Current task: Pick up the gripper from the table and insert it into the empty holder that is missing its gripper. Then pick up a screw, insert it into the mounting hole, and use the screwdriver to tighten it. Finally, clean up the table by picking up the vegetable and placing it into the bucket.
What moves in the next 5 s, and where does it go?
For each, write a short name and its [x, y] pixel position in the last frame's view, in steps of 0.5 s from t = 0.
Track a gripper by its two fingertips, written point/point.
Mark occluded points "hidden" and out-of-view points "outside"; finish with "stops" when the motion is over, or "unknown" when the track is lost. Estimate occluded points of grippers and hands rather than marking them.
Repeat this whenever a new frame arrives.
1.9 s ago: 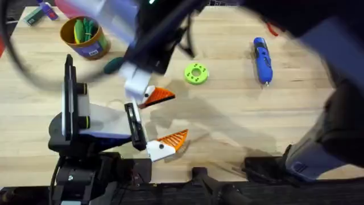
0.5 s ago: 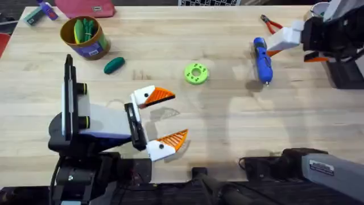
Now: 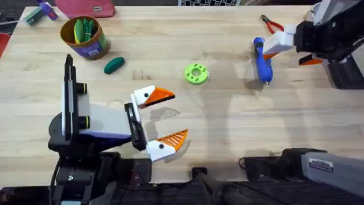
blue electric screwdriver: [263, 61] [263, 61] [263, 61] [263, 61] [263, 61] [263, 61] [262, 61] [267, 29] [240, 3] [203, 10] [178, 26]
left gripper: [175, 96]/[188, 129] [181, 110]/[182, 112] stops
right gripper: [263, 59]/[299, 64] [256, 46]/[291, 52] [253, 47]/[284, 50] [249, 55]/[279, 55] [246, 54]/[276, 53] [244, 57]/[272, 56] [250, 57]/[270, 57] outside outside outside outside

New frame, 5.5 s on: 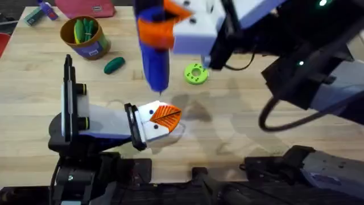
blue electric screwdriver: [152, 41] [135, 53] [126, 62] [122, 68] [122, 68] [123, 69] [124, 69] [125, 71] [123, 65] [126, 37] [184, 29]
right gripper: [142, 14]/[138, 30] [130, 32]/[127, 63] [121, 43]/[119, 80] [116, 49]/[115, 85] [116, 48]/[115, 84] [117, 49]/[117, 85] [118, 49]/[118, 85] [118, 51]/[118, 86] [115, 44]/[115, 81] [115, 13]/[113, 46] [172, 6]/[165, 12]

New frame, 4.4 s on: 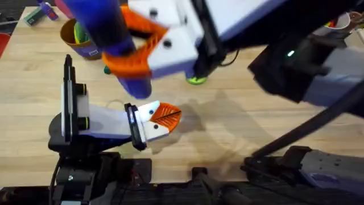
blue electric screwdriver: [115, 40] [172, 24] [233, 49] [242, 67] stops
left gripper: [181, 110]/[182, 112] [181, 110]/[182, 112] [181, 110]/[182, 112] [181, 110]/[182, 112] [181, 110]/[182, 112] [176, 99]/[187, 126] [161, 86]/[180, 111] [137, 65]/[158, 80] [124, 52]/[136, 63] [114, 56]/[126, 70] [115, 61]/[133, 77]
right gripper: [104, 16]/[103, 56] [158, 0]/[152, 2] [231, 32]/[217, 50] [237, 58]/[226, 69] [237, 60]/[223, 78] [234, 34]/[224, 49] [237, 13]/[228, 30] [233, 26]/[225, 41] [226, 46]/[218, 57] stops

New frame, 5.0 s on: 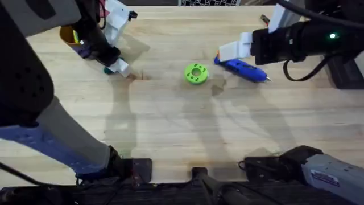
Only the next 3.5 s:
dark green toy cucumber: [114, 65] [114, 65] [110, 57] [86, 20] [74, 20] [61, 21] [65, 26] [69, 30]
left gripper: [115, 61]/[133, 77] [113, 62]/[127, 73] [108, 53]/[118, 60] [83, 14]/[95, 18] [68, 16]/[81, 19] [52, 18]/[68, 19] outside outside

